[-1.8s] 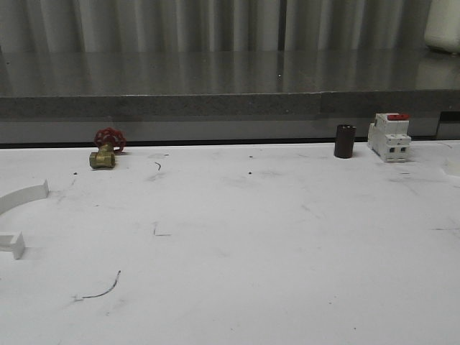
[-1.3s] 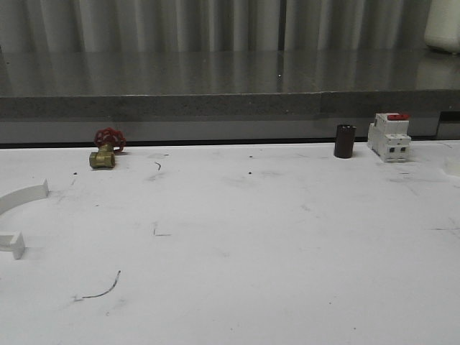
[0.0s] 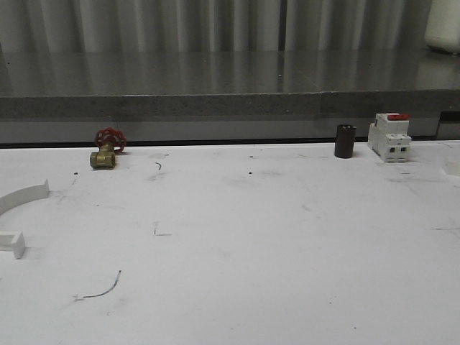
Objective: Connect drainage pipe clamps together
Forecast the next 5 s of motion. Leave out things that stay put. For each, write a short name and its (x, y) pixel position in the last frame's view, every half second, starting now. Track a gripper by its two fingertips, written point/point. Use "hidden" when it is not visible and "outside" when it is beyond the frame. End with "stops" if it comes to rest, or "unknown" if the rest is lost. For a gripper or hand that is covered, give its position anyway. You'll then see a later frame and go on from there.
white half-ring pipe clamp: (11, 218) (11, 218) (11, 218) (11, 218) (11, 218) (11, 217) (13, 212) (57, 191) (157, 168) (180, 181) (182, 199)
robot's left gripper: outside outside outside outside outside/(3, 204) outside outside (12, 187)/(26, 188) (144, 171)/(157, 170) (154, 197)/(167, 196) (150, 209)/(175, 207)

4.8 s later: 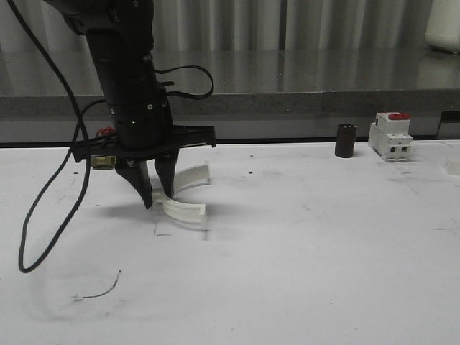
white half-ring pipe clamp: (182, 195) (183, 205) stops
robot's left gripper: (156, 205)/(171, 203) (137, 202)/(172, 201) (102, 141)/(125, 142) outside outside outside stops

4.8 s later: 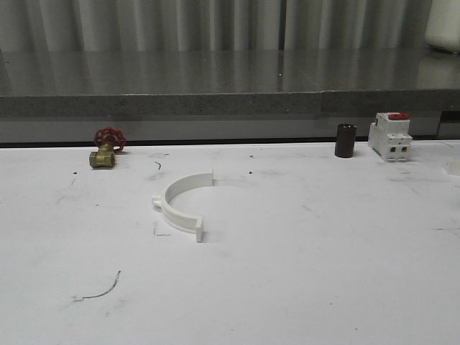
white half-ring pipe clamp: (454, 167) (454, 167) (454, 167) (455, 166) (438, 159) (352, 166) (266, 172) (246, 193) (242, 198) (239, 198) (237, 197)
robot's right gripper: outside outside outside outside outside (395, 149)/(413, 150) (282, 168)/(299, 169) (263, 194)/(280, 196) (258, 202)/(275, 205) (255, 204)/(271, 208) (252, 205)/(269, 209)

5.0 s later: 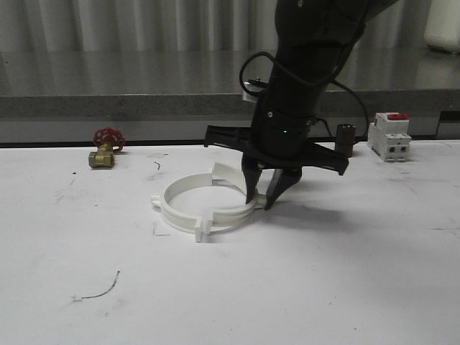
robot's right gripper: (252, 205)/(269, 209) (252, 207)/(271, 211) (247, 206)/(269, 212) (237, 201)/(271, 212) (264, 156)/(307, 165) (407, 92)/(407, 92) outside outside outside stops

